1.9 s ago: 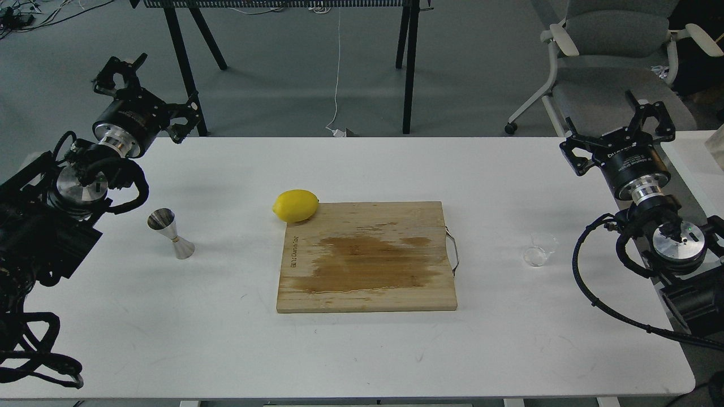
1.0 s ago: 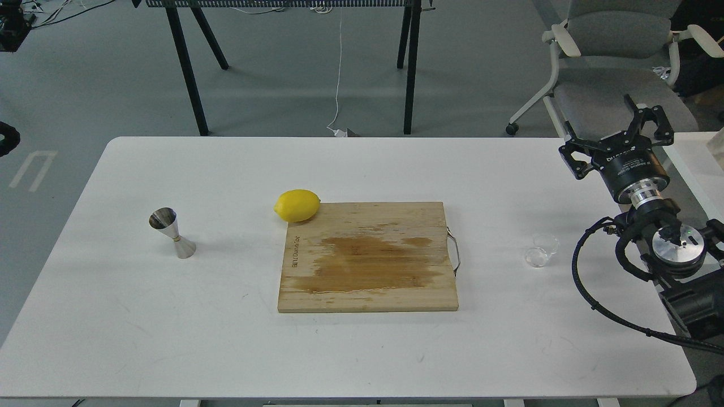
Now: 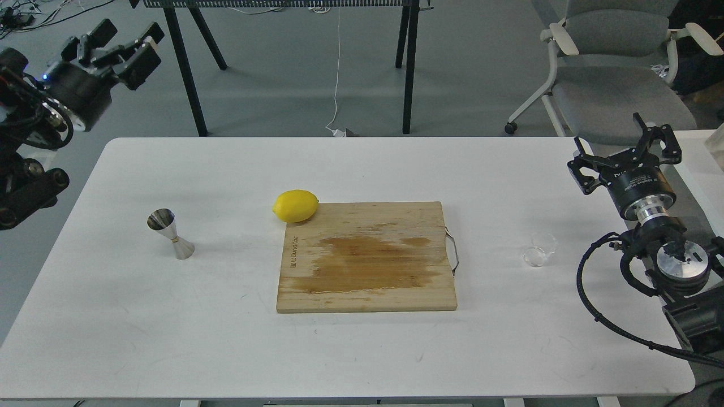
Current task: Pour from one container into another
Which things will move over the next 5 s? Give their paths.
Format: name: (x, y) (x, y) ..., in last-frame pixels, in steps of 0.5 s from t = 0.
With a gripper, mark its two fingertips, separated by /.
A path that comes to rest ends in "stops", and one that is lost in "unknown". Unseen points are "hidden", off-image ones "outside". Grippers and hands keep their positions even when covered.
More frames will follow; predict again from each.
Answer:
steel jigger: (171, 234) (171, 234) (171, 234) (171, 234) (171, 234) (171, 234) (171, 234) (170, 224) (167, 196) (165, 168) (211, 140)
robot's left gripper: (159, 39)/(116, 35) (154, 164)/(114, 153) (144, 254)/(105, 245) (176, 265)/(139, 260) (182, 249)/(146, 245) (195, 243)/(158, 240) (206, 232)/(170, 230) (196, 231)/(174, 229) (183, 228)/(180, 228) (184, 209)/(183, 209) (219, 67)/(218, 66)
robot's right gripper: (636, 118)/(581, 138) (635, 125)/(581, 145) (634, 126)/(580, 146) (636, 129)/(582, 149) (637, 132)/(584, 152) (639, 138)/(586, 157) (641, 138)/(587, 157) (641, 143)/(588, 161) (641, 143)/(588, 162) (641, 145)/(587, 164) (648, 154)/(595, 172)

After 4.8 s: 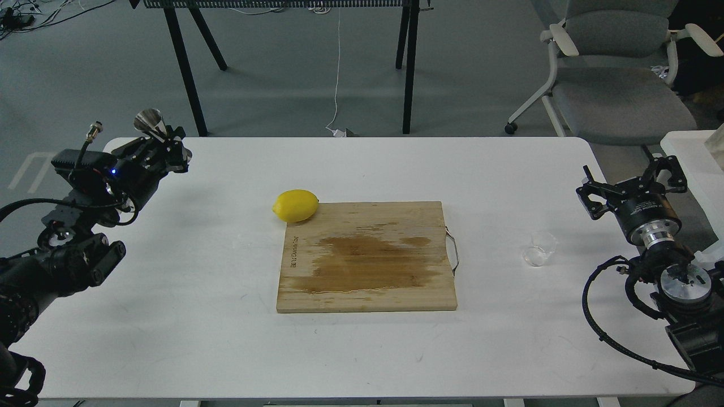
steel jigger: (163, 136) (295, 148) (372, 173) (365, 218) (361, 235) (360, 239) (362, 243) stops
robot's left gripper: (180, 113)/(179, 113) (358, 104)/(357, 103) (389, 186)/(388, 185) (383, 225)/(381, 222) (381, 236)/(376, 232) (381, 242)/(370, 231) (384, 254)/(360, 231) (383, 258)/(358, 234) (383, 265)/(358, 241) (383, 265)/(358, 241) (370, 264)/(345, 241)
robot's right gripper: (644, 149)/(591, 167) (661, 161)/(607, 179) (655, 165)/(603, 182) (648, 166)/(596, 183) (648, 166)/(595, 183) (648, 166)/(596, 183) (648, 167)/(596, 184) stops

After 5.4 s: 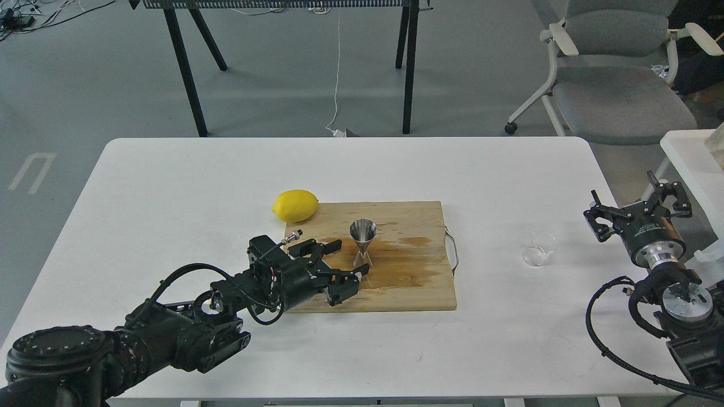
robot's left gripper: (367, 270)/(342, 247) (317, 262)/(293, 239) (245, 165)/(218, 160) (140, 62)/(145, 98) (32, 45)/(78, 85) (40, 69)/(91, 101) (38, 90)/(87, 121) (46, 96)/(94, 127) (39, 102)/(88, 133) (38, 105)/(86, 135) (40, 112)/(88, 142)
robot's right gripper: (650, 175)/(598, 191) (651, 176)/(599, 193) (650, 165)/(597, 182) (628, 96)/(577, 123) (585, 114)/(545, 140) (623, 155)/(576, 166) (603, 202)/(559, 212) (595, 234)/(552, 242) (579, 242)/(537, 249) (562, 243)/(523, 251) (556, 244)/(523, 251)

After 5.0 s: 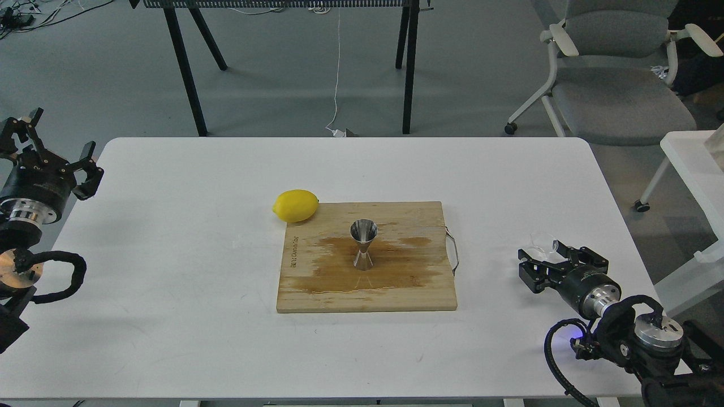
small clear glass cup: (540, 250) (540, 250) (539, 249) (536, 246) (518, 234) (452, 183) (400, 183) (388, 191) (382, 195) (381, 200) (371, 204)
robot's left gripper: (40, 113)/(88, 143) (40, 116)/(87, 146) (34, 120)/(81, 149) (31, 125)/(78, 154) (32, 126)/(79, 156) (35, 129)/(82, 158) (36, 129)/(83, 158) (46, 132)/(91, 161) (46, 132)/(92, 161) (53, 133)/(98, 162) (54, 134)/(99, 162)
robot's right gripper: (556, 244)/(524, 252) (554, 245)/(524, 252) (550, 243)/(525, 249) (539, 241)/(526, 244) (528, 235)/(518, 239) (456, 173)/(447, 182) (396, 171)/(393, 184) (385, 179)/(385, 191) (377, 183)/(381, 195) (374, 187)/(379, 197) (364, 192)/(370, 202)

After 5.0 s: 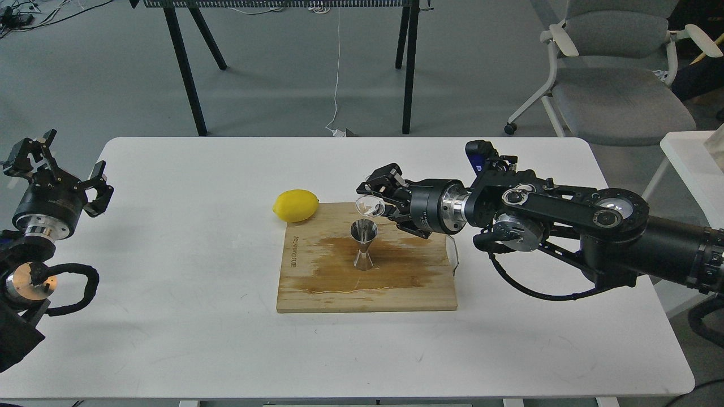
small clear glass cup: (371, 205) (367, 205) (362, 204) (360, 203) (359, 202) (361, 199) (363, 201) (363, 200) (362, 190) (422, 143) (539, 138)
robot's left gripper: (54, 134)/(99, 162) (53, 136)/(98, 165) (50, 138)/(95, 167) (50, 139)/(96, 167) (51, 142)/(96, 171) (51, 143)/(96, 171) (50, 145)/(95, 173) (50, 145)/(95, 174) (51, 151)/(95, 179) (53, 153)/(97, 181) (63, 157)/(106, 185)
robot's right gripper: (364, 193)/(370, 202) (355, 194)/(362, 203) (356, 198)/(364, 205) (350, 199)/(358, 205) (350, 200)/(359, 206) (352, 199)/(362, 205) (354, 203)/(363, 207) (352, 203)/(362, 207) (352, 190)/(361, 196) (413, 103)/(409, 117) (564, 118)/(551, 124)

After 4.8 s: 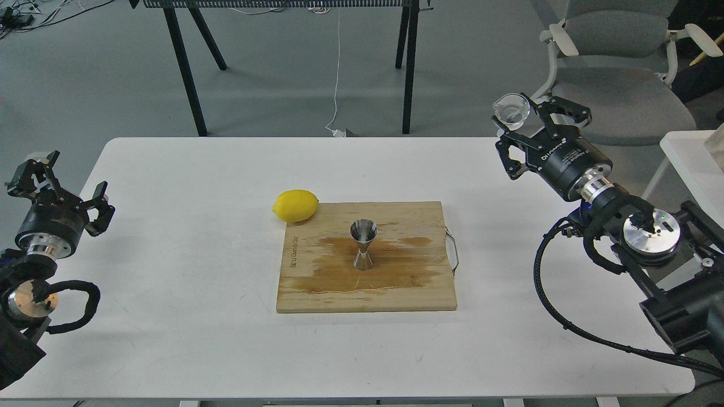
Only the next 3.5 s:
small clear glass cup: (514, 113) (582, 182) (574, 217) (550, 232) (543, 236) stops
robot's right gripper: (519, 101)/(507, 110) (586, 175)/(574, 177) (579, 217)/(567, 218) (553, 224)/(540, 226) (553, 227)/(533, 231) (553, 230)/(528, 234) (561, 229)/(521, 237) (547, 203)/(505, 215)

